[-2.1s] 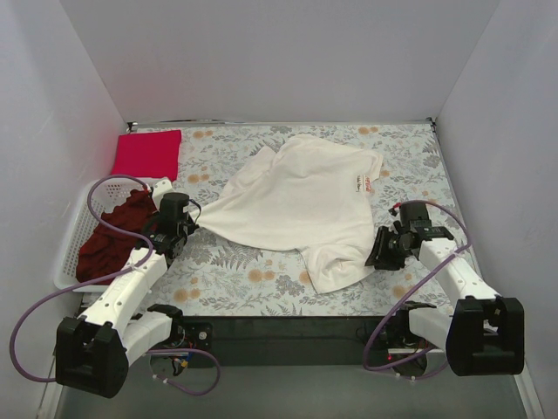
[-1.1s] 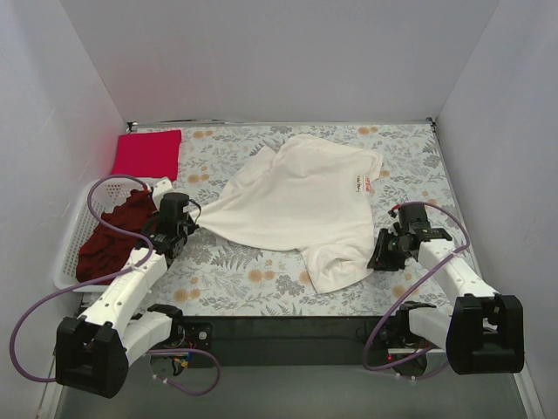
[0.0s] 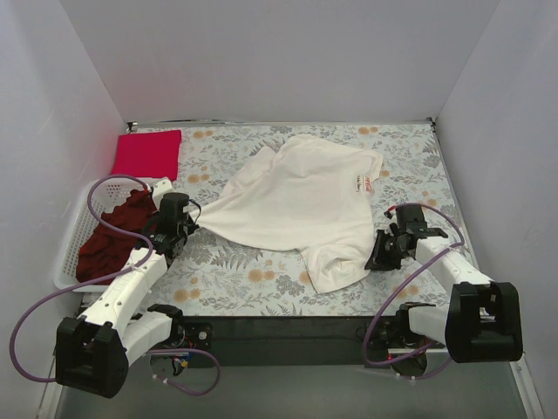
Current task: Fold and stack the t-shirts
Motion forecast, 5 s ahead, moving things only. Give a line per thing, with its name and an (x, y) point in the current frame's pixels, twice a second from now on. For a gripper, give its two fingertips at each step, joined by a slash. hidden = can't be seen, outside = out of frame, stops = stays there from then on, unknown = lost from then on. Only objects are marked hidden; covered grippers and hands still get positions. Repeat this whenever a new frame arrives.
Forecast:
white Coca-Cola t-shirt: (301, 204) (301, 186) (302, 191) (302, 191) (302, 191) (302, 191) (302, 192) (302, 192) (299, 171) (294, 134) (280, 171)
robot's left gripper: (184, 221)/(186, 220) (188, 182)/(189, 181) (191, 199)/(193, 198) (191, 209)/(193, 208) (191, 209)/(193, 208) (191, 209)/(193, 208) (191, 209)/(193, 208) (191, 209)/(193, 208) (185, 155)/(187, 154) (144, 86)/(146, 84) (172, 208)/(174, 207)
robot's right gripper: (366, 267)/(366, 267) (372, 194)/(372, 194) (361, 251)/(361, 251) (354, 250)/(361, 253) (351, 254)/(358, 258) (352, 253)/(359, 255) (351, 257)/(356, 258) (352, 263)/(353, 264) (376, 179)/(376, 179) (436, 110)/(436, 110) (370, 234)/(382, 238)

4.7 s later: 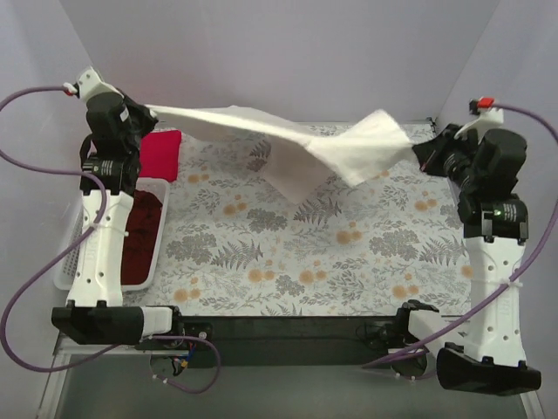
white Coca-Cola t-shirt: (289, 147) (275, 185) (272, 194) (274, 193) (277, 186) (278, 187) (278, 187) (278, 187) (278, 187) (291, 145) (300, 112)
robot's left gripper: (144, 109)/(146, 107) (174, 215)/(176, 214) (181, 215)/(182, 213) (182, 213)/(184, 212) (184, 216)/(186, 214) (186, 214)/(188, 213) (187, 214)/(188, 213) (187, 214)/(189, 213) (187, 215)/(188, 213) (182, 140)/(183, 138) (162, 54)/(164, 53)
robot's right gripper: (414, 145)/(414, 145) (371, 235)/(382, 239) (352, 238)/(362, 240) (352, 231)/(352, 231) (360, 201)/(371, 204) (373, 231)/(388, 234) (373, 235)/(386, 238) (377, 237)/(391, 240) (380, 236)/(381, 236) (398, 153)/(398, 153) (471, 69)/(471, 69)

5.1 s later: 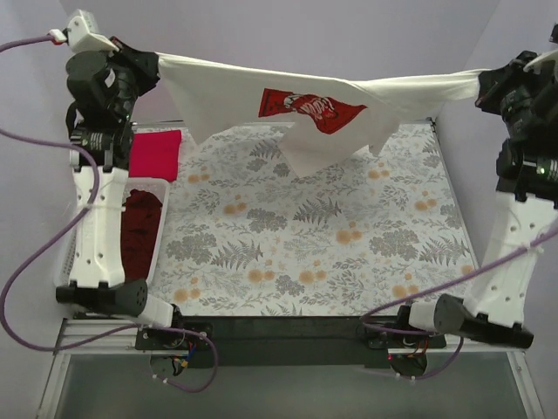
white Coca-Cola t-shirt: (301, 110) (312, 187) (293, 221) (292, 223) (292, 223) (291, 225) stops
robot's left gripper: (152, 54)/(154, 53) (82, 66)/(85, 65) (168, 85)/(170, 84) (207, 157)/(209, 156) (211, 147)/(212, 147) (203, 145)/(204, 145) (201, 155)/(202, 155) (200, 165)/(201, 165) (199, 170)/(200, 169) (199, 176)/(200, 175) (198, 177)/(200, 176)
robot's right gripper: (484, 72)/(484, 72) outside (455, 43)/(455, 43) (386, 135)/(386, 135) (384, 137)/(384, 137) (390, 144)/(390, 144) (386, 182)/(386, 182) (381, 209)/(381, 209) (379, 215)/(379, 215) (383, 205)/(383, 205) (382, 217)/(382, 217)

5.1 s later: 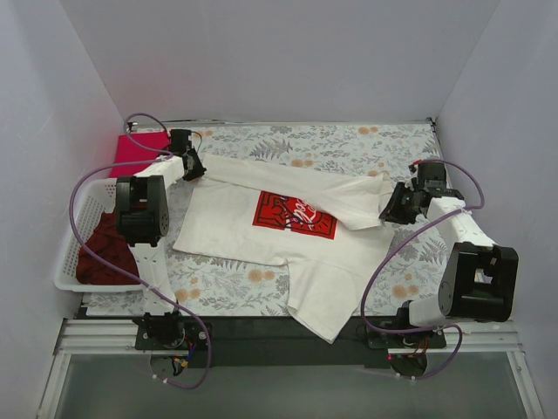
robot's left gripper: (198, 176)/(200, 175) (195, 167)/(211, 159) (245, 206)/(263, 204) (224, 209)/(242, 208) stops
robot's right gripper: (380, 216)/(385, 218) (383, 184)/(393, 189) (337, 203)/(345, 203) (330, 227)/(337, 224) (338, 226)/(342, 223) (341, 220)/(346, 217) (346, 212)/(350, 210) (356, 202)/(360, 199) (338, 199)/(341, 197) (333, 220)/(333, 220) (343, 216)/(344, 215)

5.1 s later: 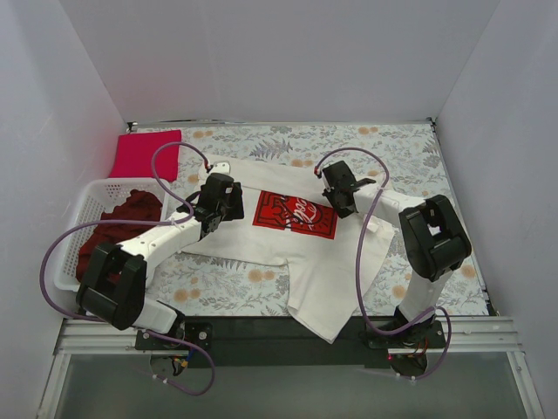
robot's left gripper: (222, 209)/(240, 208) (222, 209)/(239, 208) (222, 209)/(239, 208) (222, 209)/(239, 208) (222, 209)/(239, 208) (222, 209)/(240, 208) (228, 211)/(245, 210) (269, 205)/(282, 203) (305, 221)/(315, 220) (308, 224)/(318, 223) (313, 228)/(321, 227)
robot's right gripper: (345, 212)/(348, 210) (345, 213)/(350, 210) (348, 210)/(353, 206) (347, 204)/(353, 199) (349, 201)/(349, 201) (334, 209)/(334, 209) (309, 214)/(310, 214) (357, 222)/(362, 223) (368, 240)/(371, 241) (365, 238)/(368, 240) (365, 239)/(366, 240)

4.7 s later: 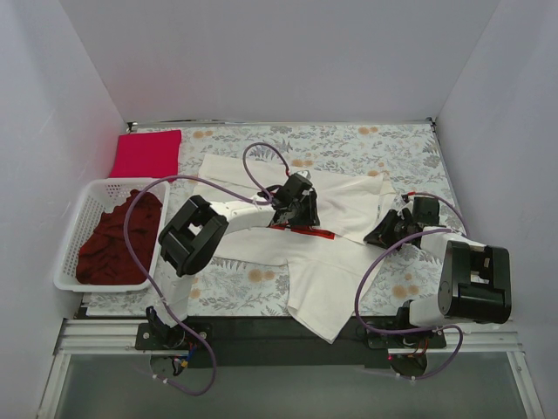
robot's right gripper: (365, 238)/(368, 240) (365, 239)/(365, 240) (365, 239)/(365, 239) (368, 234)/(368, 234) (368, 237)/(368, 237) (368, 238)/(368, 238) (368, 238)/(368, 238) (371, 236)/(371, 236) (369, 241)/(369, 241) (367, 251)/(367, 251) (367, 245)/(372, 249)

